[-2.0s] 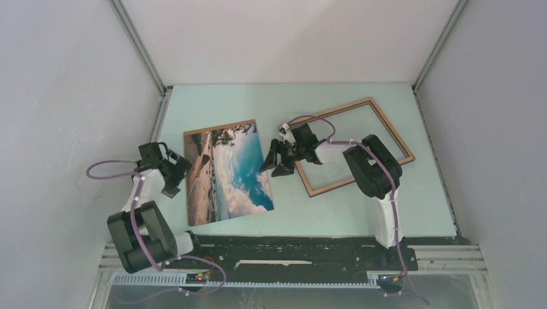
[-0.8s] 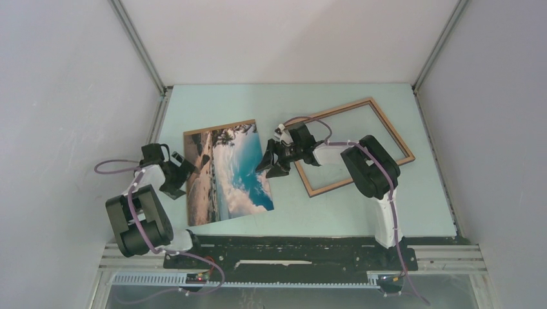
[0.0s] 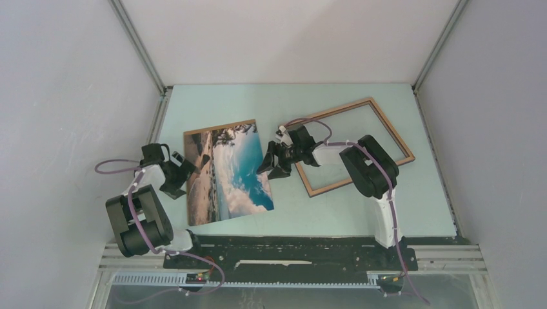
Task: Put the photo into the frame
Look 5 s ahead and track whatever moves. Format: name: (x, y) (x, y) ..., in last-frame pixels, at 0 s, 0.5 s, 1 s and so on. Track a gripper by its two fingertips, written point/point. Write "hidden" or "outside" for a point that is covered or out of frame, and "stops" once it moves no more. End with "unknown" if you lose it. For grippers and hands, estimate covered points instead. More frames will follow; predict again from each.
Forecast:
beach photo print: (226, 172) (227, 172) (237, 166) (238, 166) (238, 165) (238, 165) (238, 164) (241, 162) (290, 155) (369, 146) (387, 143)
brown backing board: (226, 170) (227, 169) (237, 164) stops
robot's left gripper: (186, 192)/(199, 173) (188, 191)/(201, 173) (197, 196)/(209, 177) (226, 177)/(242, 166) (238, 183)/(253, 171) (243, 184)/(257, 172) (243, 183)/(256, 171) (233, 172)/(248, 162) (219, 167)/(235, 161) (228, 171)/(244, 166) (245, 171)/(258, 168)
robot's right gripper: (257, 172)/(267, 178) (256, 169)/(267, 173) (281, 192)/(294, 199) (278, 190)/(288, 199) (283, 185)/(293, 194) (280, 180)/(289, 189) (273, 172)/(281, 180) (268, 168)/(268, 168) (329, 125)/(329, 125) (398, 142)/(398, 142) (348, 136)/(348, 136)

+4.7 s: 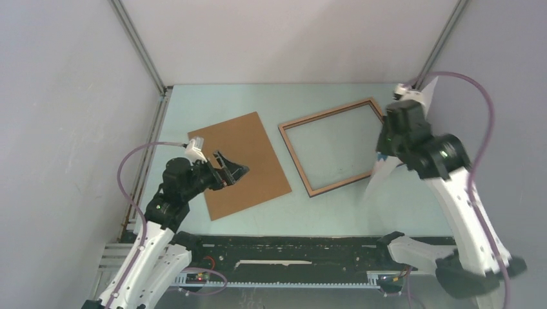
beach photo print: (400, 142) (379, 144) (357, 145) (352, 146) (351, 146) (343, 145) (330, 144) (331, 144) (334, 145) (336, 146) (339, 145)
robot's left gripper: (232, 173)/(248, 168) (256, 169)/(268, 167) (280, 157)/(295, 158) (304, 139)/(323, 142) (311, 144)/(324, 144) (315, 146)/(317, 146) (294, 141)/(294, 141) (289, 151)/(289, 151) (286, 139)/(286, 139) (287, 141)/(287, 141) (294, 135)/(294, 135)
robot's right gripper: (382, 142)/(382, 142) (331, 126)/(331, 126) (316, 127)/(316, 127) (316, 131)/(316, 131) (320, 131)/(320, 131) (311, 124)/(327, 127) (357, 89)/(376, 96) (369, 111)/(385, 119) stops

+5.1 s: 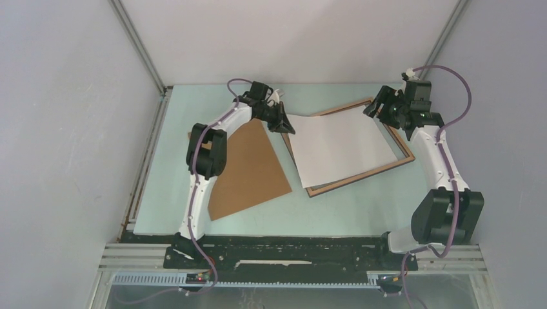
robot's left gripper: (295, 133)/(295, 133) (300, 137)/(300, 137) (302, 131)/(302, 131) (304, 130)/(304, 130) (299, 137)/(299, 137) (304, 134)/(304, 134) (288, 136)/(303, 127) (240, 137)/(260, 132) (213, 191)/(235, 182) (204, 195)/(216, 177) (194, 200)/(207, 180)
robot's right gripper: (366, 111)/(381, 118) (366, 112)/(381, 119) (366, 113)/(381, 120) (365, 114)/(380, 121) (365, 114)/(380, 121) (365, 115)/(380, 122) (366, 115)/(380, 122) (363, 117)/(377, 124) (302, 127)/(316, 129) (272, 160)/(287, 160) (273, 167)/(288, 168)

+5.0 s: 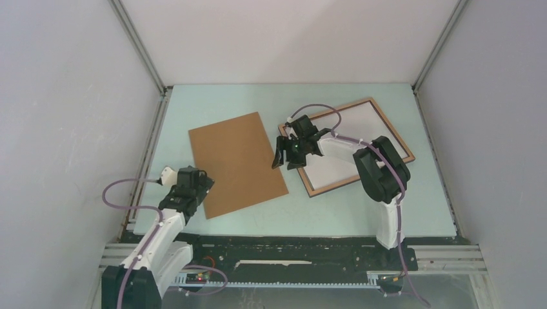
brown backing board: (236, 163) (237, 162) (244, 161) (261, 159) (274, 158) (276, 155) (275, 154) (273, 158) (288, 146) (300, 142) (298, 169)
robot's left gripper: (194, 201)/(207, 181) (200, 192)/(212, 173) (205, 186)/(217, 168) (225, 179)/(237, 163) (233, 179)/(245, 163) (238, 180)/(249, 165) (240, 186)/(252, 174) (234, 174)/(246, 167) (222, 160)/(231, 158) (212, 144)/(222, 134) (218, 167)/(228, 152)
robot's right gripper: (273, 167)/(287, 168) (267, 168)/(280, 170) (270, 166)/(280, 170) (292, 168)/(303, 173) (303, 169)/(314, 175) (306, 167)/(311, 171) (309, 159)/(309, 159) (313, 149)/(313, 149) (323, 140)/(323, 140) (320, 152)/(320, 152) (316, 185)/(316, 185)

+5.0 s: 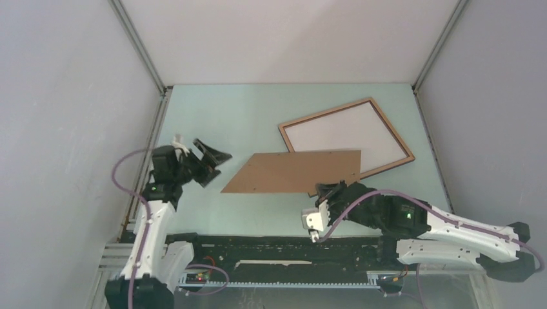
brown backing board: (298, 171) (302, 176) (303, 178) (303, 175) (294, 158) (290, 148) (295, 149) (311, 140) (329, 133) (341, 129) (345, 133)
robot's left gripper: (220, 171)/(230, 156) (240, 194)/(242, 176) (249, 183)/(247, 175) (253, 178)/(252, 177) (246, 166)/(246, 166) (244, 161)/(244, 161) (257, 162)/(257, 162) (277, 152)/(277, 152) (301, 142)/(301, 142) (312, 140)/(312, 140) (316, 148)/(316, 148)
robot's right gripper: (316, 186)/(316, 186) (322, 197)/(322, 197) (325, 196)/(325, 196) (326, 196)/(326, 196) (329, 195)/(330, 181) (323, 195)/(335, 170) (333, 113)/(360, 115) (364, 103)/(384, 113) (375, 112)/(393, 123) (383, 113)/(402, 125) (383, 114)/(401, 127)

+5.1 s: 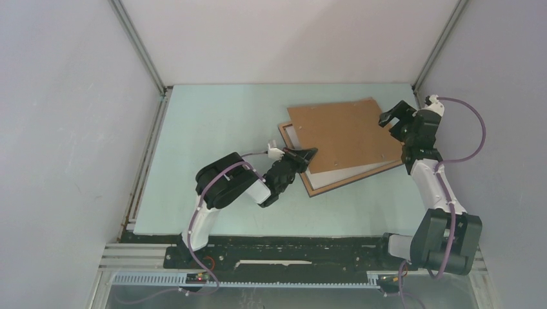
robot's left gripper: (316, 148)/(316, 148) (317, 149)/(317, 149) (314, 154)/(314, 154) (315, 153)/(315, 153) (319, 154)/(319, 153) (316, 165)/(324, 156) (308, 166)/(324, 155) (305, 167)/(325, 162) (283, 147)/(303, 143) (249, 154)/(269, 157) (236, 157)/(258, 164)
robot's right gripper: (383, 115)/(401, 128) (382, 116)/(400, 128) (382, 115)/(400, 128) (382, 116)/(399, 128) (383, 115)/(400, 127) (384, 116)/(402, 128) (383, 118)/(401, 130) (382, 119)/(400, 131) (381, 121)/(397, 135) (361, 153)/(376, 170) (361, 164)/(371, 179)

